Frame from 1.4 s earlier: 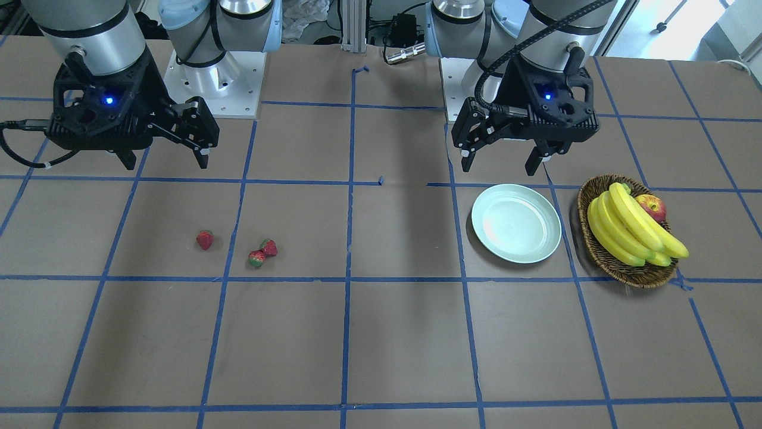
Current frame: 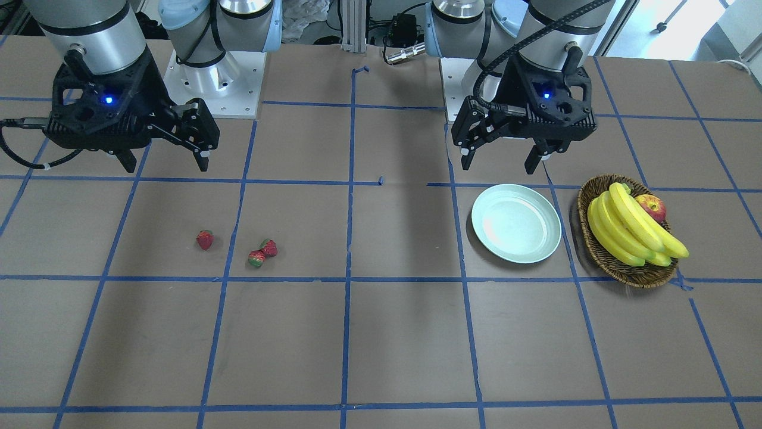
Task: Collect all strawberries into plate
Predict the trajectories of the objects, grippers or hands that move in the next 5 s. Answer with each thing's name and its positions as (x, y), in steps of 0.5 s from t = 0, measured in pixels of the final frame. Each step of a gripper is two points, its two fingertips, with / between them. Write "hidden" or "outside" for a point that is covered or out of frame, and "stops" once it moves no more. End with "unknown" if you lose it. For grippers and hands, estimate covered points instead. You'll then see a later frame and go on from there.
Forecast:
red strawberry: (205, 240) (205, 240) (205, 240) (205, 240) (205, 240) (205, 240) (205, 240) (205, 240) (205, 240) (205, 240) (218, 249)
robot's right gripper: (203, 167)/(137, 168) (203, 165)/(136, 166) (203, 165)/(137, 166) (203, 165)/(137, 167) (217, 184)/(156, 185) (232, 220)/(181, 223) (223, 240)/(177, 246) (225, 238)/(181, 244) (225, 237)/(184, 243) (215, 241)/(198, 243) (212, 250)/(196, 251)

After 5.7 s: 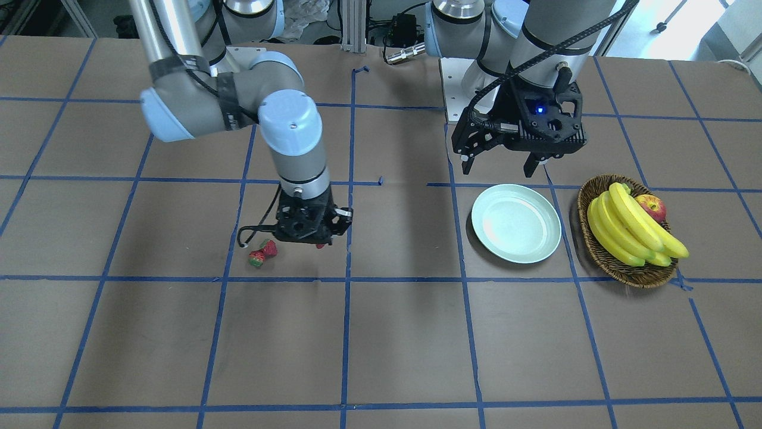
red strawberry: (319, 241) (340, 239) (361, 236) (376, 235) stops
robot's right gripper: (336, 240)/(320, 239) (384, 234)/(369, 233) (391, 233)/(358, 231) (333, 257)/(291, 246) (282, 255)/(245, 239) (265, 258)/(236, 241) (263, 260)/(242, 247) (261, 264)/(246, 254) (270, 272)/(257, 265) (360, 242)/(346, 240) (407, 214)/(394, 214)

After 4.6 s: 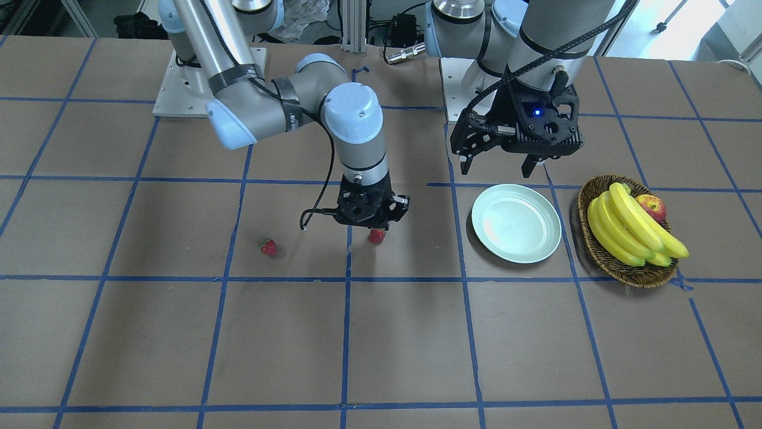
red strawberry: (269, 248) (269, 248) (269, 248) hidden hidden hidden hidden hidden (392, 242) hidden (413, 244)
robot's right gripper: (383, 228)/(369, 227) (409, 214)/(395, 213) (408, 213)/(371, 211) (327, 228)/(286, 220) (296, 235)/(255, 232) (287, 241)/(253, 240) (276, 249)/(262, 249) (314, 255)/(299, 254) (399, 237)/(385, 236) (412, 237)/(399, 236) (398, 224)/(361, 222)

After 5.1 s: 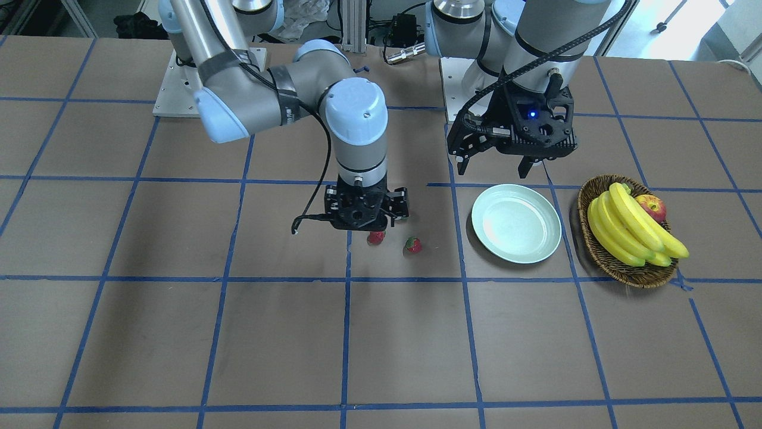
robot's left gripper: (518, 173)/(463, 171) (519, 173)/(463, 171) (519, 174)/(464, 172) (518, 174)/(463, 172) (516, 177)/(462, 175) (510, 178)/(456, 175) (493, 204)/(443, 202) (460, 233)/(416, 233) (440, 241)/(402, 244) (430, 245)/(406, 247) (440, 250)/(426, 251)
robot's right gripper: (390, 223)/(350, 221) (289, 231)/(241, 233) (236, 206)/(183, 210) (221, 166)/(163, 171) (205, 164)/(142, 169) (193, 164)/(127, 167) stops

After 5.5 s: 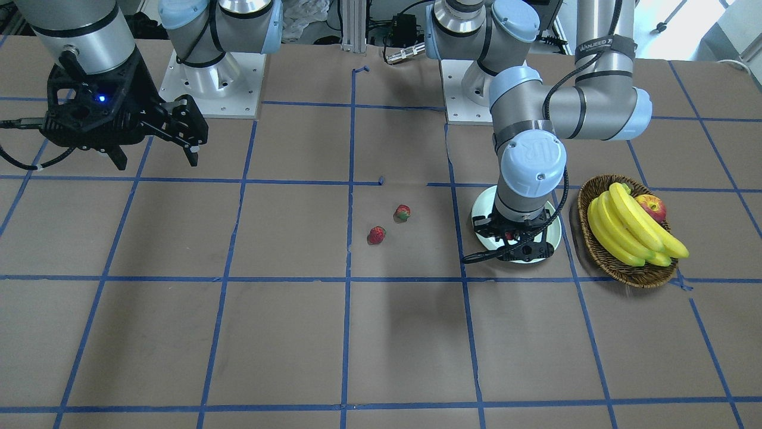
red strawberry: (510, 236) (513, 223) stops
robot's left gripper: (510, 236)/(495, 238) (524, 216)/(502, 219) (479, 219)/(437, 224) (425, 220)/(389, 222) (417, 223)/(394, 223) (409, 220)/(404, 220) (408, 219)/(406, 219) (410, 216)/(405, 217) (415, 211)/(398, 211) (413, 208)/(398, 208) (434, 209)/(420, 209)

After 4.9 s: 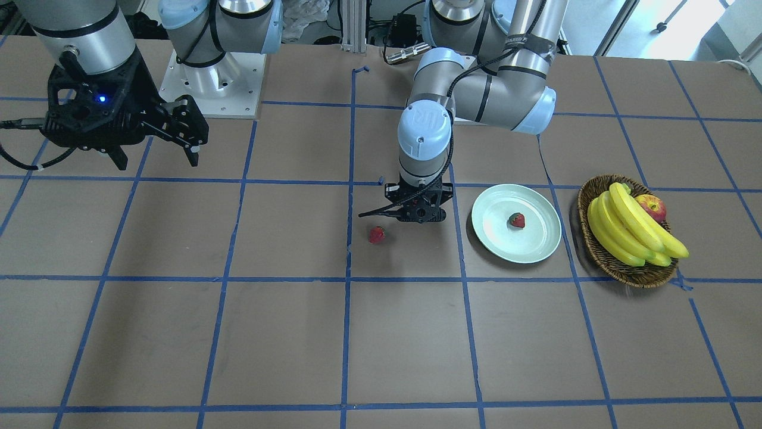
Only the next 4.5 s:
robot's left gripper: (426, 208)/(413, 208) (496, 215)/(482, 215) (508, 216)/(475, 214) (439, 228)/(398, 226) (399, 234)/(358, 233) (395, 236)/(364, 236) (400, 238)/(386, 238) (489, 234)/(473, 233) (520, 220)/(504, 218) (508, 228)/(465, 222)

